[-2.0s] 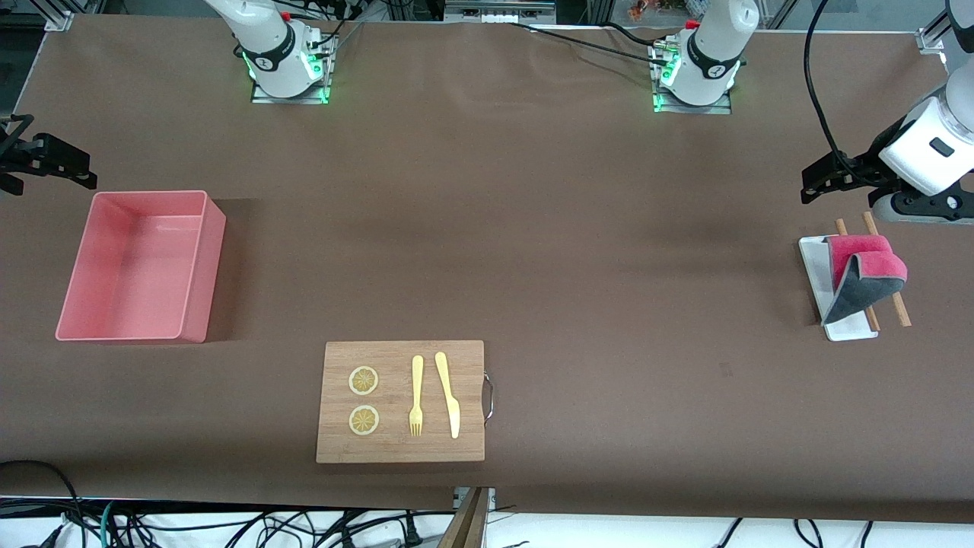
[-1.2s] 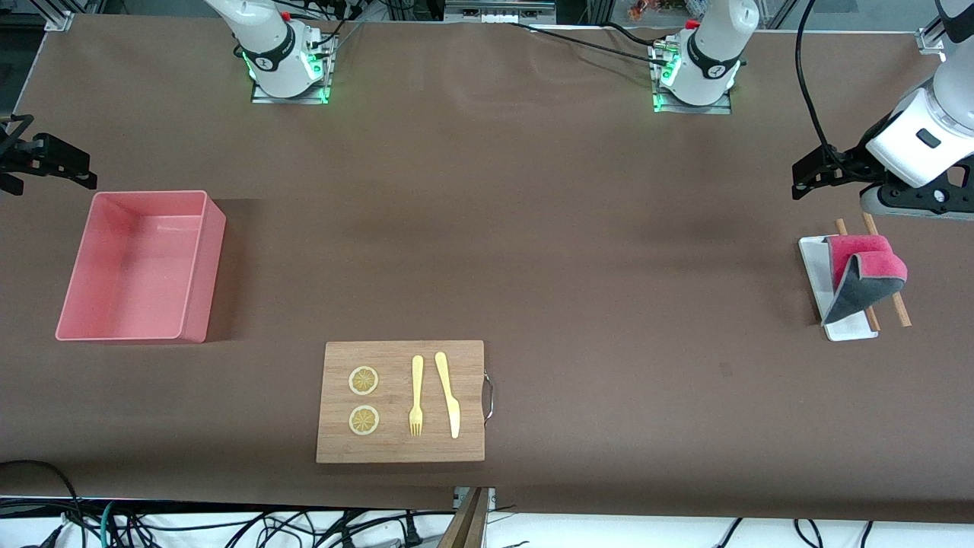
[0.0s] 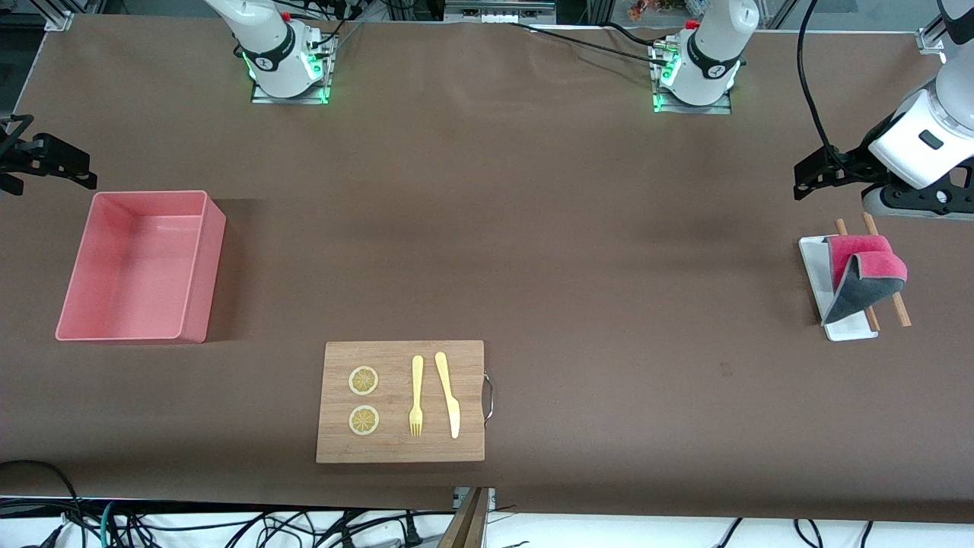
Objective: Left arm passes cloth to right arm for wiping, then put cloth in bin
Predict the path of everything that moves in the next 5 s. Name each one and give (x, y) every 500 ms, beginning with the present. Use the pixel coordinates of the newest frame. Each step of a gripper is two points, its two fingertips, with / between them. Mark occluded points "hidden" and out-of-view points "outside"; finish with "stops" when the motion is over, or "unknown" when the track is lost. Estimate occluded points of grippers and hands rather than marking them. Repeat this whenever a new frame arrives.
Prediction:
robot's left gripper: (798, 194)/(860, 198) (798, 194)/(860, 198) (799, 194)/(861, 198) (800, 200)/(862, 203) (844, 212)/(902, 208) (891, 249)/(943, 241) (860, 260)/(904, 253) (850, 262)/(890, 256) (855, 260)/(883, 255) (863, 258)/(876, 256) (873, 257)/(873, 257)
robot's right gripper: (24, 189)/(92, 184) (24, 189)/(92, 184) (24, 189)/(92, 184) (24, 189)/(92, 184) (24, 189)/(92, 184) (24, 189)/(92, 184) (24, 190)/(92, 185) (24, 189)/(92, 185) (26, 191)/(93, 186) (34, 197)/(100, 192) (43, 203)/(106, 197)

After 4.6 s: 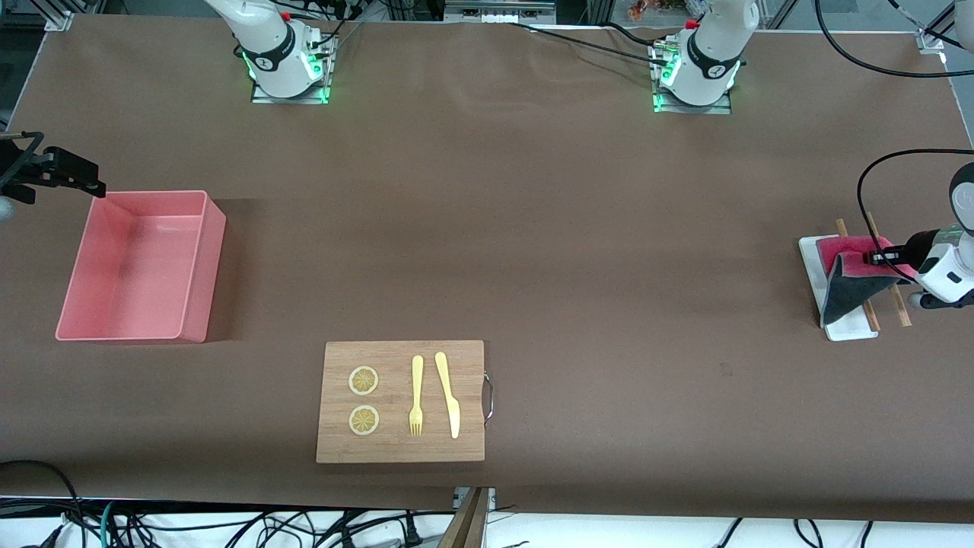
pink and grey cloth: (860, 274) (860, 274) (861, 274) (861, 274) (860, 274) (862, 274) (883, 268) (823, 274) (702, 275) (568, 269) (435, 263)
robot's left gripper: (865, 258)/(874, 257) (876, 257)/(876, 257) (884, 257)/(904, 256) (878, 258)/(917, 256) (888, 260)/(894, 260) (892, 261)/(894, 261) (919, 247)/(921, 247) (863, 257)/(865, 257) (704, 253)/(706, 252) (539, 253)/(541, 252) (434, 244)/(436, 243)
robot's right gripper: (36, 198)/(101, 192) (43, 203)/(106, 197) (52, 209)/(114, 203) (58, 213)/(119, 207) (58, 213)/(119, 207) (58, 213)/(119, 207) (66, 215)/(125, 208) (126, 234)/(178, 235) (214, 260)/(257, 273) (301, 279)/(338, 304) (364, 301)/(391, 333)

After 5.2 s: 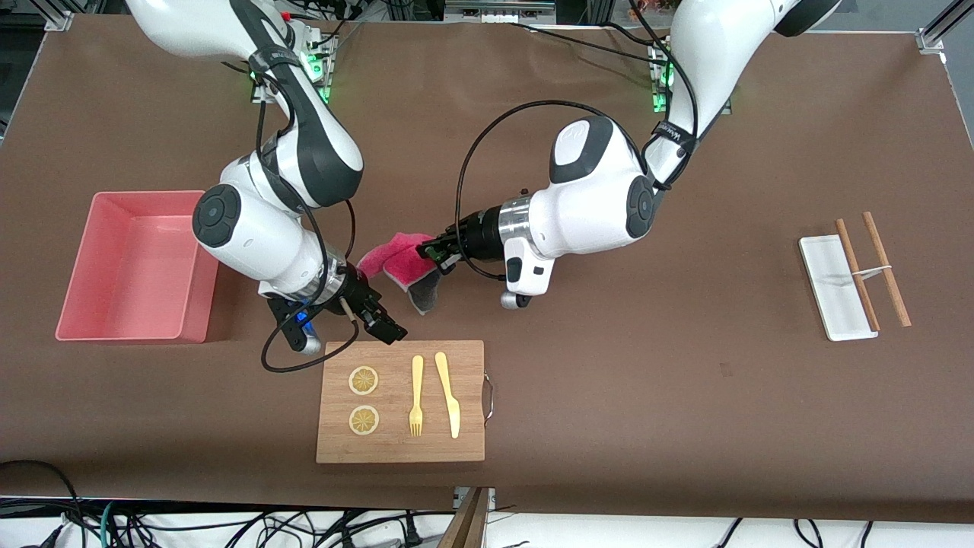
pink and grey cloth: (405, 266) (409, 266) (412, 267) (412, 269) (412, 269) (413, 269) (414, 271) (414, 273) (399, 283) (381, 296) (408, 286)
robot's left gripper: (418, 250)/(420, 248) (418, 254)/(419, 252) (418, 255)/(420, 253) (419, 255)/(420, 254) (420, 256)/(421, 255) (420, 257)/(421, 255) (421, 258)/(422, 256) (422, 259)/(424, 258) (422, 262)/(425, 258) (454, 302)/(473, 269) (565, 292)/(593, 254)
robot's right gripper: (377, 302)/(401, 335) (388, 297)/(412, 331) (397, 286)/(420, 321) (359, 292)/(383, 327) (367, 263)/(394, 297) (372, 254)/(387, 274) (376, 263)/(377, 263) (387, 261)/(387, 261) (376, 266)/(376, 267) (371, 267)/(372, 268) (397, 254)/(398, 254)

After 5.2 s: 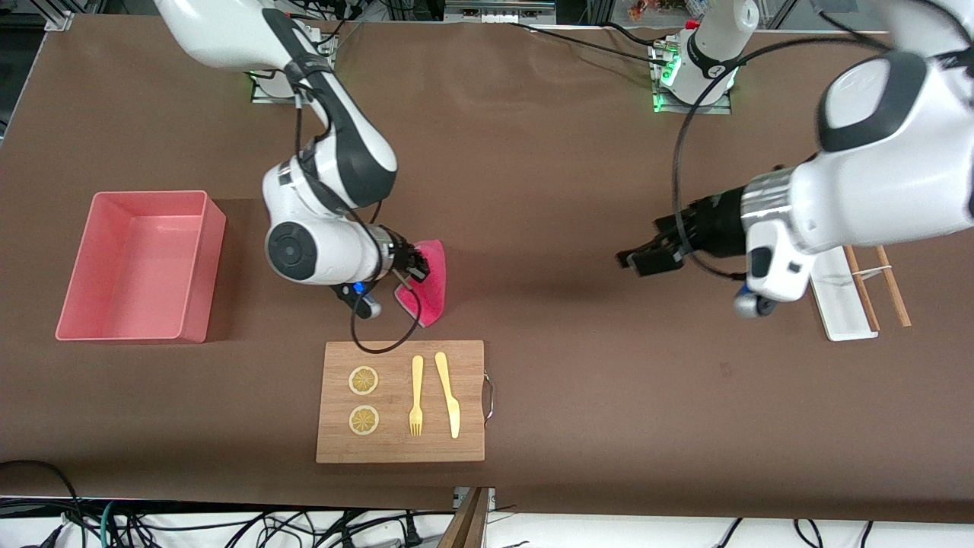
pink and grey cloth: (423, 283) (449, 285) (446, 280) (390, 276) (308, 287) (281, 292) (323, 294) (402, 286) (438, 280) (409, 282) (337, 283)
robot's left gripper: (618, 258)/(652, 226) (736, 194)/(779, 176) (763, 175)/(816, 163) (763, 187)/(815, 177) (813, 201)/(867, 191) (815, 204)/(870, 194) (799, 198)/(853, 193) (802, 200)/(857, 195) (799, 201)/(854, 197) (807, 206)/(862, 200) (811, 200)/(866, 194)
robot's right gripper: (420, 254)/(420, 255) (467, 248)/(467, 248) (427, 259)/(428, 259) (330, 272)/(330, 272) (234, 273)/(235, 274) (231, 277)/(231, 277) (328, 270)/(328, 270) (419, 270)/(419, 270) (452, 259)/(453, 260) (358, 262)/(359, 262) (274, 264)/(274, 265)

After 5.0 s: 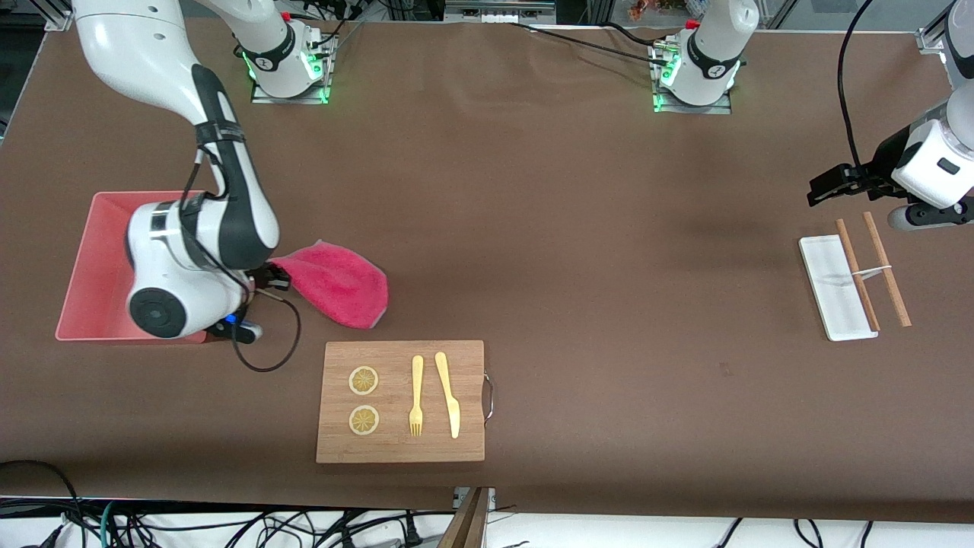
pink and grey cloth: (336, 283) (264, 278) (199, 234) (164, 235) (155, 247) (160, 259) (166, 266) stops
robot's right gripper: (273, 264)/(273, 265) (212, 247)/(212, 247) (118, 203)/(119, 203) (28, 190)/(28, 190) (69, 214)/(69, 214) (114, 237)/(114, 237) (133, 256)/(134, 256) (128, 271)/(145, 270) (60, 255)/(111, 251) (32, 221)/(90, 210) outside/(60, 177)

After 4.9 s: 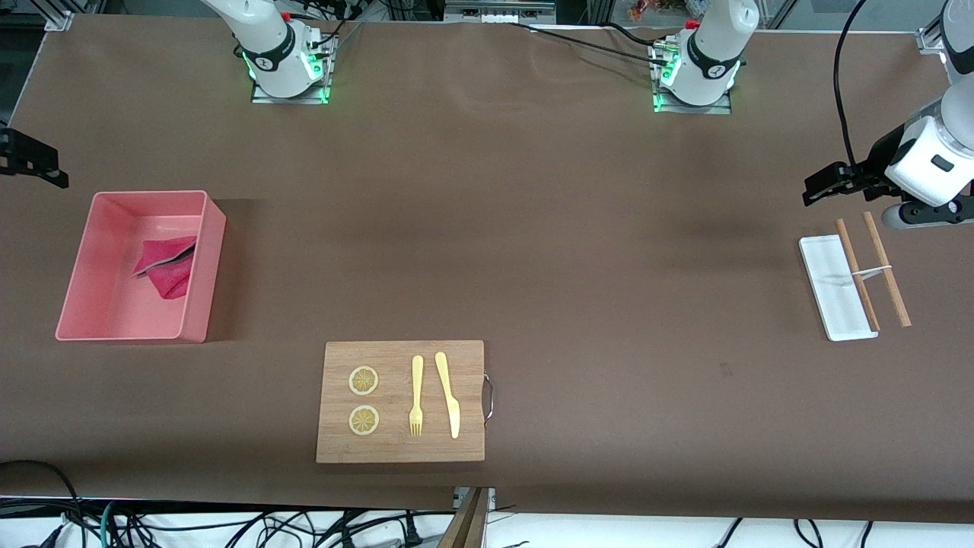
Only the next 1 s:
robot's right gripper: outside/(63, 181) (18, 179)/(86, 171) (35, 169)/(100, 168)

